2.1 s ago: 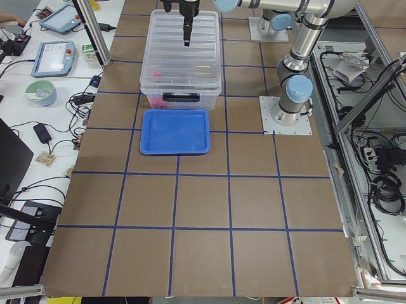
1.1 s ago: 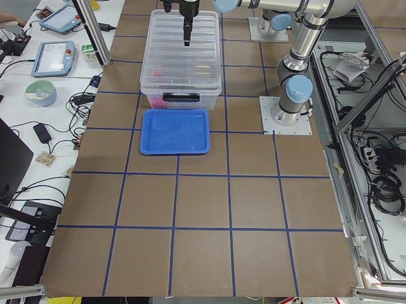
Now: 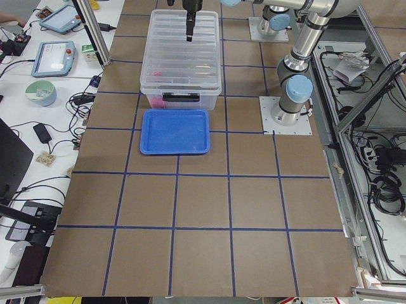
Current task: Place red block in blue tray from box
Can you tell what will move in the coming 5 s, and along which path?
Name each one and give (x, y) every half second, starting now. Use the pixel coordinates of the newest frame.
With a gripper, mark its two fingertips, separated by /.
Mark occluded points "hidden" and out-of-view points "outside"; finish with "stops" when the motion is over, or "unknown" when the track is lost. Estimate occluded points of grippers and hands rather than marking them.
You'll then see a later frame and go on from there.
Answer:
clear plastic box lid: (182, 48) (182, 47) (182, 46) (183, 39) (183, 32) (184, 27) (184, 25) stops
robot's left gripper: (189, 42)/(190, 29) (194, 45)/(196, 32) (195, 45)/(196, 32) (195, 45)/(196, 32) (195, 45)/(196, 32) (195, 45)/(196, 32) (195, 44)/(196, 31) (196, 44)/(197, 31) (196, 44)/(197, 31) (193, 50)/(194, 37) (190, 72)/(191, 59)
robot's right gripper: (183, 3)/outside (184, 13)/(184, 5) (185, 15)/(185, 6) (185, 13)/(185, 4) (185, 7)/outside (185, 3)/outside (185, 1)/outside outside outside outside outside

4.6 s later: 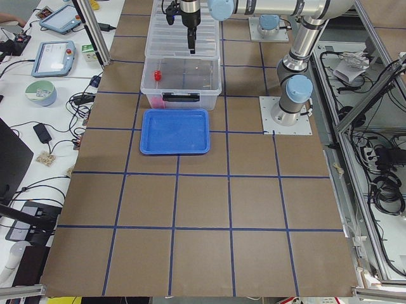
red block: hidden hidden hidden hidden hidden hidden hidden hidden (187, 94) (186, 81) (184, 85)
robot's left gripper: (193, 54)/(194, 41) (190, 74)/(191, 61) (190, 85)/(192, 72) (193, 91)/(194, 79) (194, 96)/(194, 84) (194, 98)/(194, 86) (192, 99)/(191, 88) (190, 99)/(190, 91) (188, 95)/(188, 90) (185, 84)/(185, 80) (185, 81)/(185, 76)

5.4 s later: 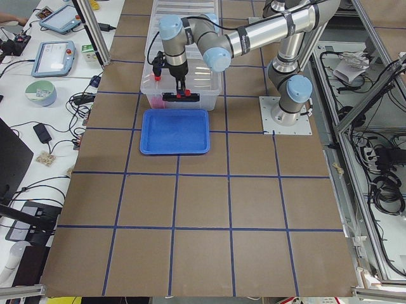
clear plastic box lid: (184, 22) (184, 22) (184, 22) (184, 22) (184, 24) (184, 26) (184, 37) (183, 46) stops
red block: (183, 94) (178, 111) (178, 123) (183, 131) stops
robot's left gripper: (183, 98)/(184, 92) (175, 115)/(175, 109) (179, 130)/(179, 123) (178, 133)/(178, 121) (178, 115)/(178, 99) (181, 78)/(183, 63) (188, 62)/(192, 49) (191, 50)/(195, 38) (191, 43)/(194, 32) stops
robot's right gripper: outside outside outside outside outside outside (187, 6)/outside (186, 13)/(186, 5) (184, 12)/(184, 4) outside outside

